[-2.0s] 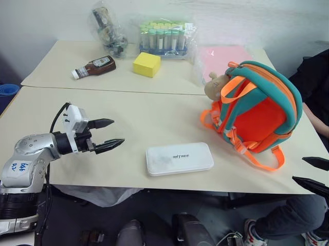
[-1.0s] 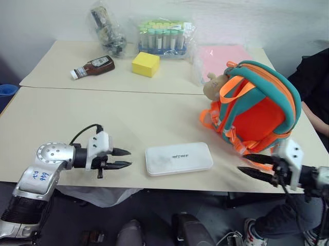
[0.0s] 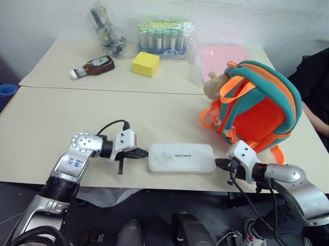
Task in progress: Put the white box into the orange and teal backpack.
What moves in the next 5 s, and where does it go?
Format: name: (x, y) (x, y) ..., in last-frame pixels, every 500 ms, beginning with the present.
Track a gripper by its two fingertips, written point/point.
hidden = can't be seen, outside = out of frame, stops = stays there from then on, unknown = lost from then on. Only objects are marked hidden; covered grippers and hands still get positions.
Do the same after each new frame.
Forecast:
white box: (182, 158) (181, 158) (180, 157) (182, 157) (181, 152) (170, 135) (159, 118) (150, 104) (135, 90) (149, 65) (158, 74)
orange and teal backpack: (257, 108) (256, 107) (255, 107) (258, 108) (260, 109) (262, 105) (264, 102) (266, 97) (261, 97) (238, 118) (237, 120)
beige plush zipper charm: (217, 87) (216, 87) (215, 87) (219, 88) (221, 88) (223, 84) (224, 80) (228, 71) (223, 72) (198, 114) (199, 121)
left gripper: (149, 153)/(149, 155) (147, 153)/(145, 154) (146, 156)/(143, 157) (158, 157)/(155, 159) (172, 153)/(169, 155) (161, 136)/(158, 138) (149, 119)/(147, 122) (140, 105)/(138, 109) (129, 92)/(128, 96) (137, 71)/(136, 76) (143, 81)/(142, 85)
right gripper: (214, 160)/(214, 162) (216, 161)/(216, 162) (217, 160)/(217, 162) (214, 158)/(214, 160) (212, 157)/(212, 159) (216, 136)/(215, 138) (219, 115)/(217, 118) (223, 99)/(220, 101) (215, 99)/(212, 101) (220, 143)/(216, 147) (226, 148)/(222, 152)

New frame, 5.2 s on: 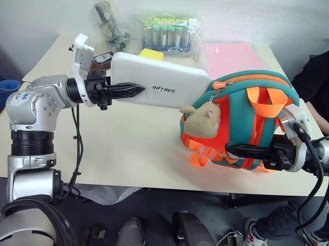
white box: (161, 81) (168, 89) (172, 97) (177, 100) (209, 115) (217, 124) (217, 128) hidden hidden hidden hidden
orange and teal backpack: (238, 119) (239, 122) (238, 122) (235, 120) (236, 121) (231, 124) (226, 125) stops
beige plush zipper charm: (202, 120) (204, 128) (202, 130) (197, 129) (186, 130) (186, 140) (186, 143) (186, 136) (197, 136) (184, 135) (165, 132)
left gripper: (145, 88)/(143, 91) (151, 95)/(150, 94) (156, 101)/(156, 98) (163, 104)/(163, 100) (194, 118)/(194, 113) (191, 128)/(195, 112) (179, 138)/(188, 113) (172, 149)/(182, 122) (192, 143)/(194, 125) (180, 137)/(181, 126) (160, 132)/(161, 125)
right gripper: (228, 146)/(225, 149) (223, 147)/(220, 150) (218, 148)/(215, 151) (214, 145)/(211, 148) (208, 144)/(205, 146) (206, 146)/(203, 148) (204, 147)/(201, 149) (204, 147)/(201, 149) (207, 146)/(204, 148) (210, 147)/(207, 149) (213, 148)/(210, 151)

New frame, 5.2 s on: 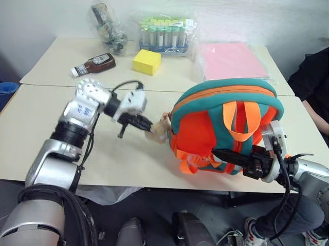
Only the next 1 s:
beige plush zipper charm: (157, 131) (161, 145) (161, 147)
left gripper: (153, 130)/(154, 125) (140, 133)/(140, 121) (125, 125)/(124, 106)
right gripper: (214, 149)/(211, 151) (258, 143)/(254, 154) (302, 140)/(296, 158)

